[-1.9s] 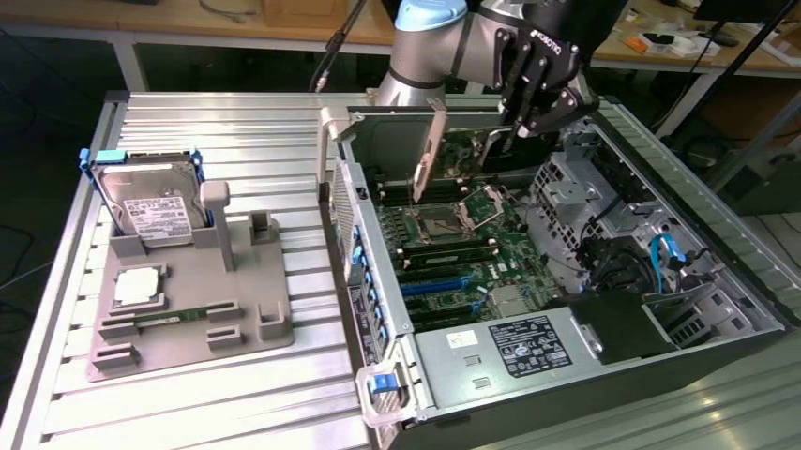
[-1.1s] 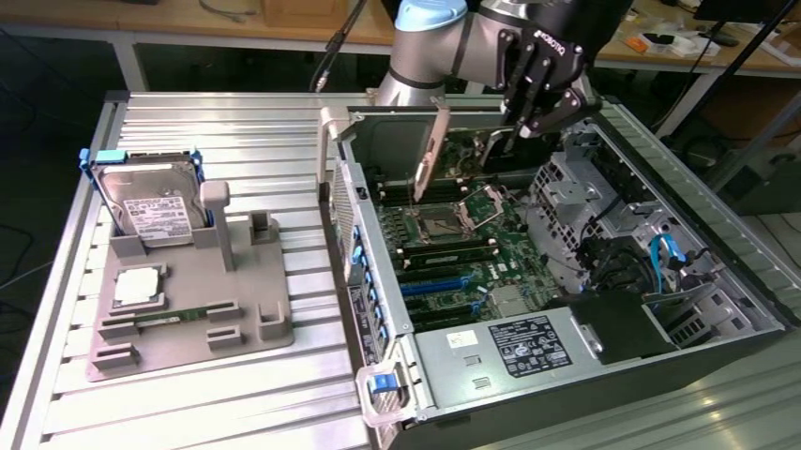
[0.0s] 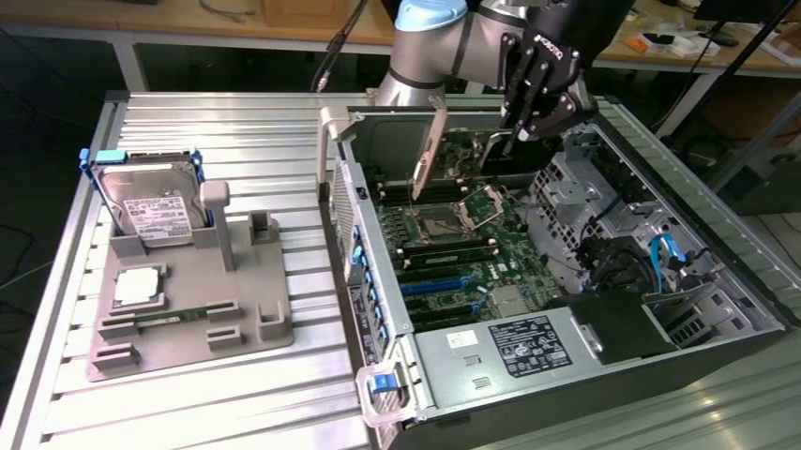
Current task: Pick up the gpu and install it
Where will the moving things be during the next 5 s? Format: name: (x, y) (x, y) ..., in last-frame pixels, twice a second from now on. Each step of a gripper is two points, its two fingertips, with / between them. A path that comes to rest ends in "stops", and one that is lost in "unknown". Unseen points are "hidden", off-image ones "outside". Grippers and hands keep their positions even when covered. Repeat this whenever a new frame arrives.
graphics card with metal bracket: (483, 156) (482, 164) (479, 171) (477, 177) (479, 185) (479, 189) (478, 192) (476, 198) (474, 202) (474, 206) (474, 210)
gripper: (481, 135)/(488, 145) (479, 143)/(486, 153) (478, 151)/(485, 161) (478, 156)/(485, 166) (480, 164)/(487, 174) (480, 169)/(487, 179) (479, 172)/(486, 183) (478, 178)/(485, 188) (477, 182)/(483, 192) (477, 185)/(483, 196) (477, 190)/(483, 201)

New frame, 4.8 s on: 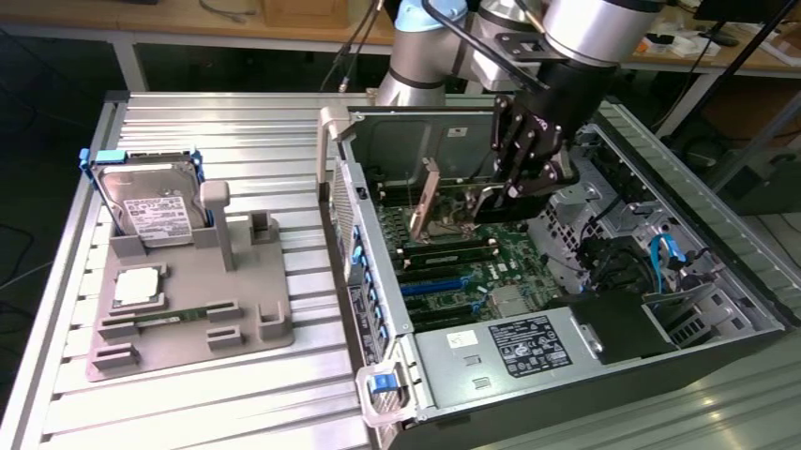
graphics card with metal bracket: (474, 207) (474, 214) (473, 219) (471, 224) (468, 229) (464, 233) (460, 237) (457, 240) (455, 243) (452, 246) (448, 251)
gripper: (477, 187)/(483, 198) (478, 194)/(485, 205) (478, 200)/(484, 211) (476, 206)/(482, 217) (471, 211)/(477, 222) (466, 215)/(471, 226) (464, 220)/(469, 231) (461, 225)/(466, 236) (456, 229)/(462, 240) (452, 234)/(458, 245) (447, 240)/(452, 251)

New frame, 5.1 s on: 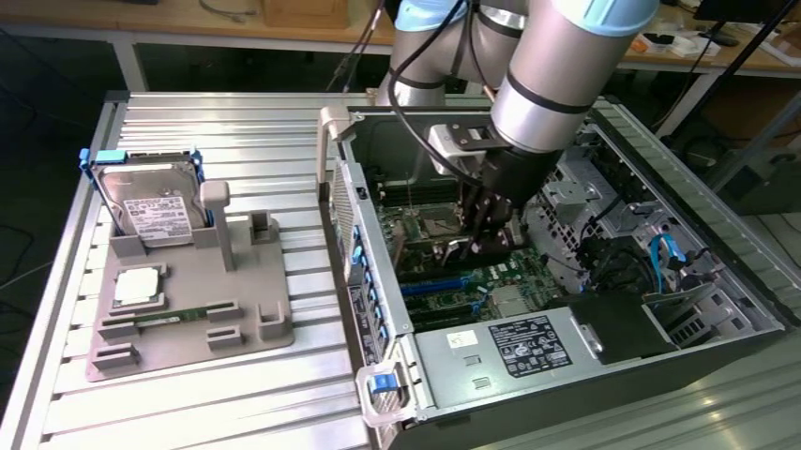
graphics card with metal bracket: (447, 252) (443, 257) (440, 261) (439, 263) (438, 265) (435, 268) stops
gripper: (446, 241)/(451, 252) (442, 245)/(447, 256) (439, 249)/(444, 260) (439, 251)/(444, 262) (436, 253)/(441, 264) (434, 255)/(438, 266) stops

